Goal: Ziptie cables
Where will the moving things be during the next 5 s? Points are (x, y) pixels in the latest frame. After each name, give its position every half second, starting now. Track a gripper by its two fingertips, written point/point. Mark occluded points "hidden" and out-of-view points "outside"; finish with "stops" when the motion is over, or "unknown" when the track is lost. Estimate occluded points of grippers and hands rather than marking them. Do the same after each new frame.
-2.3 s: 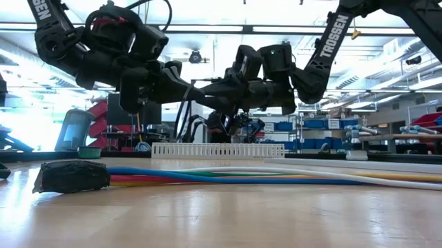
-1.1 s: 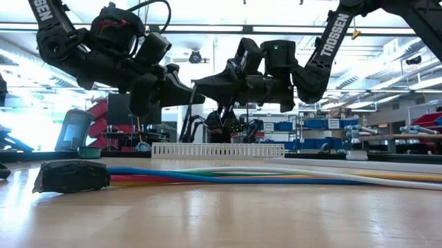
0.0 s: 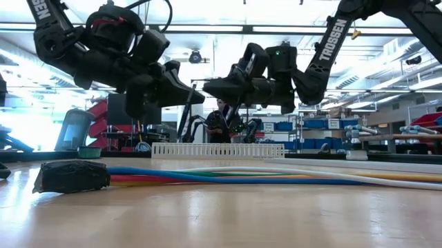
black zip tie: (186, 110) (188, 111) (190, 111) (191, 111) (188, 109) (186, 107) (181, 105) (165, 104) (149, 103) (141, 103) (137, 103)
robot's left gripper: (204, 100)/(204, 100) (204, 99)/(204, 99) (204, 100)/(204, 100) (204, 101)/(204, 101) (204, 101)/(204, 101) (204, 99)/(204, 99) (201, 100)/(201, 100) (198, 109)/(198, 109) (179, 107)/(179, 107) (160, 100)/(160, 100) (157, 99)/(157, 99)
robot's right gripper: (205, 83)/(204, 85) (197, 81)/(194, 90) (205, 89)/(203, 99) (196, 80)/(193, 89) (193, 79)/(191, 87) (191, 84)/(191, 84) (193, 84)/(193, 84) (205, 77)/(202, 83) (223, 105)/(218, 116) (208, 135)/(203, 141) (170, 110)/(168, 113)

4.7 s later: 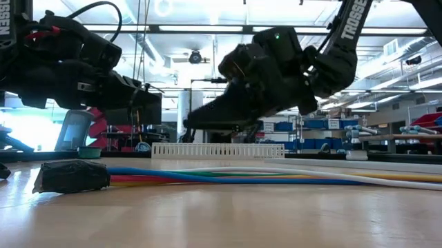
black zip tie: (139, 103) (136, 103) (134, 103) (126, 108) (120, 111) (119, 112) (120, 112) (126, 118) (133, 124) (136, 122) (139, 121)
multicolored cable bundle with taped end: (231, 177) (231, 177) (231, 177) (223, 178) (221, 178) (221, 178) (220, 178) (248, 171) (276, 164) (273, 163) (276, 166)
robot's left gripper: (159, 99)/(159, 99) (157, 98)/(157, 98) (156, 98)/(156, 98) (152, 101)/(152, 101) (147, 108)/(147, 108) (145, 109)/(145, 109) (146, 107)/(146, 107) (149, 103)/(149, 103) (152, 122)/(152, 122) (156, 115)/(156, 115) (161, 116)/(161, 116)
robot's right gripper: (191, 117)/(187, 123) (160, 120)/(158, 121) (162, 124)/(160, 126) (134, 172)/(137, 169) (112, 156)/(118, 157) (139, 165)/(138, 162) (150, 208)/(149, 202) (162, 169)/(162, 169) (174, 141)/(174, 141) (147, 122)/(147, 122) (148, 123)/(148, 123)

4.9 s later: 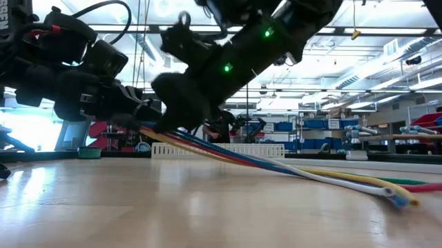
black zip tie: (139, 120) (137, 126) (138, 133) (138, 136) (144, 132) (158, 140) (179, 143) (198, 142) (203, 140) stops
multicolored cable bundle with taped end: (276, 166) (274, 167) (274, 170) (274, 172) (274, 172) (275, 172) (279, 172) stops
robot's left gripper: (160, 116)/(160, 116) (164, 125)/(164, 125) (155, 138)/(155, 138) (154, 137)/(154, 137) (152, 118)/(152, 118) (177, 133)/(177, 133) (209, 140)/(209, 140) (214, 136)/(214, 136) (219, 135)/(219, 135) (221, 134)/(221, 134) (222, 137)/(222, 137)
robot's right gripper: (158, 129)/(158, 129) (139, 122)/(140, 121) (155, 130)/(160, 128) (151, 104)/(155, 109) (174, 113)/(175, 118) (191, 113)/(190, 119) (208, 123)/(207, 131) (224, 108)/(224, 117) (215, 107)/(215, 115) (211, 109)/(211, 117) (211, 113)/(211, 113)

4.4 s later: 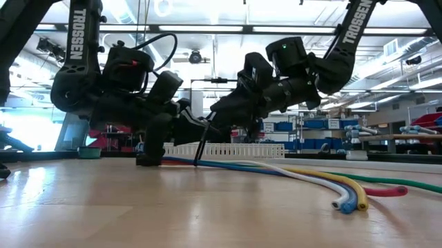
black zip tie: (204, 140) (204, 142) (204, 144) (204, 145) (205, 145) (205, 145) (210, 141) (215, 137) (218, 135) stops
robot's left gripper: (219, 135)/(219, 135) (222, 137)/(222, 137) (222, 137)/(221, 139) (213, 146)/(213, 148) (206, 132)/(206, 132) (211, 127)/(211, 125) (218, 128)/(218, 125) (221, 124)/(222, 121) (226, 128)/(227, 127) (226, 130)/(226, 129) (202, 125)/(201, 124)
robot's right gripper: (212, 108)/(212, 117) (211, 112)/(211, 112) (213, 118)/(213, 118) (213, 118)/(213, 118) (214, 120)/(214, 120) (213, 120)/(213, 120) (211, 123)/(211, 123) (209, 118)/(209, 118) stops

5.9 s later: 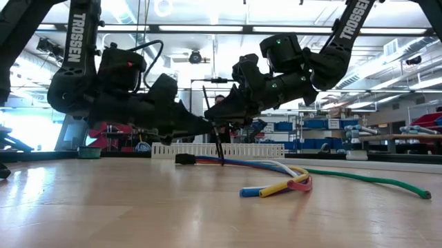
robot's left gripper: (211, 130)/(213, 127) (213, 127)/(213, 122) (218, 123)/(219, 118) (220, 127)/(221, 126) (220, 129)/(220, 128) (216, 145)/(216, 144) (218, 137)/(218, 136) (218, 137)/(218, 135) (219, 133)/(219, 131) (226, 129)/(226, 128) (225, 131)/(225, 129)
robot's right gripper: (205, 114)/(205, 114) (205, 113)/(205, 113) (205, 113)/(205, 113) (205, 113)/(205, 113) (206, 105)/(206, 105) (214, 87)/(214, 87) (222, 117)/(222, 117) (215, 115)/(215, 118) (213, 117)/(214, 122) (211, 119)/(212, 122) (211, 123)/(211, 123)

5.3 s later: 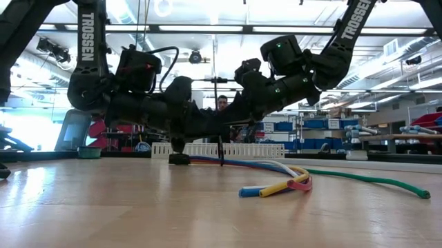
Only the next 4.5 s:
black zip tie: (219, 123) (218, 124) (217, 124) (216, 125) (215, 128) (214, 129) (212, 129) (211, 129) (211, 128) (214, 125)
robot's left gripper: (225, 131)/(225, 129) (224, 132)/(225, 130) (222, 142)/(223, 140) (217, 156)/(217, 155) (212, 165)/(213, 164) (214, 160)/(214, 159) (211, 160)/(211, 158) (211, 159)/(211, 158) (216, 154)/(216, 153) (220, 152)/(221, 150)
robot's right gripper: (211, 121)/(211, 121) (212, 118)/(212, 118) (213, 101)/(213, 101) (217, 92)/(217, 92) (220, 87)/(220, 87) (220, 98)/(220, 98) (223, 132)/(223, 132) (213, 130)/(214, 134) (212, 132)/(213, 135) (214, 135)/(214, 136)

